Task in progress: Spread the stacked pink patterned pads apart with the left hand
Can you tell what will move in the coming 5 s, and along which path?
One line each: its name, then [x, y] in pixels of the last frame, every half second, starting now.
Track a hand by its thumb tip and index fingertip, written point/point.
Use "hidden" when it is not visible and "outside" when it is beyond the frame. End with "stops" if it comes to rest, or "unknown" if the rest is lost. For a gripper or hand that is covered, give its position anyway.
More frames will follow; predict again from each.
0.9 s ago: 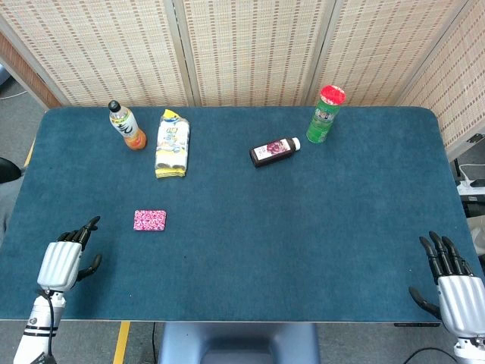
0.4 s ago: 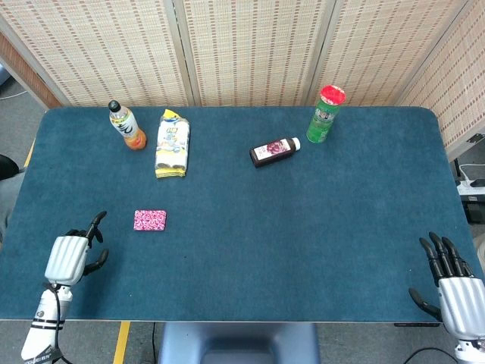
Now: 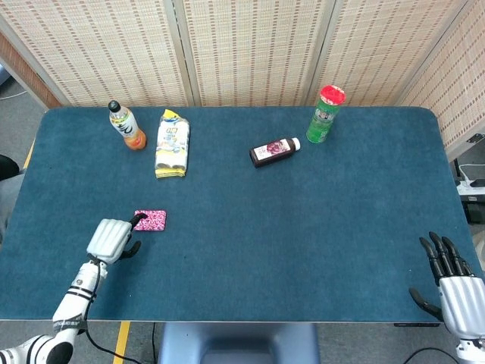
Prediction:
pink patterned pad: [150, 220] [150, 220] [150, 220] [150, 220] [150, 220] [150, 220] [151, 219] [141, 216] [107, 215] [102, 218] [102, 218]
left robot hand: [139, 242]/[146, 216] [158, 237]/[165, 211] [154, 235]/[157, 206] [150, 234]/[152, 204] [149, 233]/[149, 205] [149, 232]/[149, 206] [151, 231]/[151, 206] [139, 228]/[140, 204] [106, 227]/[107, 201] [103, 231]/[102, 202] [113, 233]/[114, 202]

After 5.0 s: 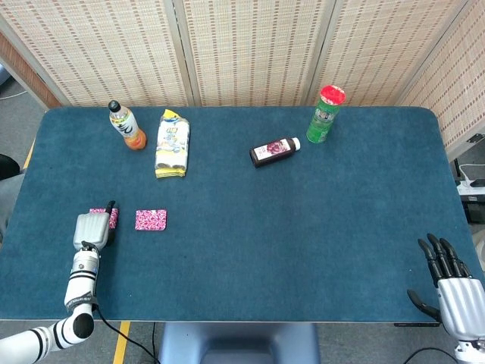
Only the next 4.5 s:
pink patterned pad: [151, 220] [151, 220] [151, 220] [151, 220] [151, 220] [152, 221] [149, 220] [123, 243] [120, 250] [121, 250]
left robot hand: [113, 233]/[114, 202] [139, 229]/[141, 199] [148, 234]/[149, 203] [150, 234]/[150, 206] [151, 232]/[151, 207] [152, 232]/[152, 208] [148, 233]/[147, 207] [121, 255]/[122, 230] [115, 263]/[118, 234] [118, 259]/[118, 228]

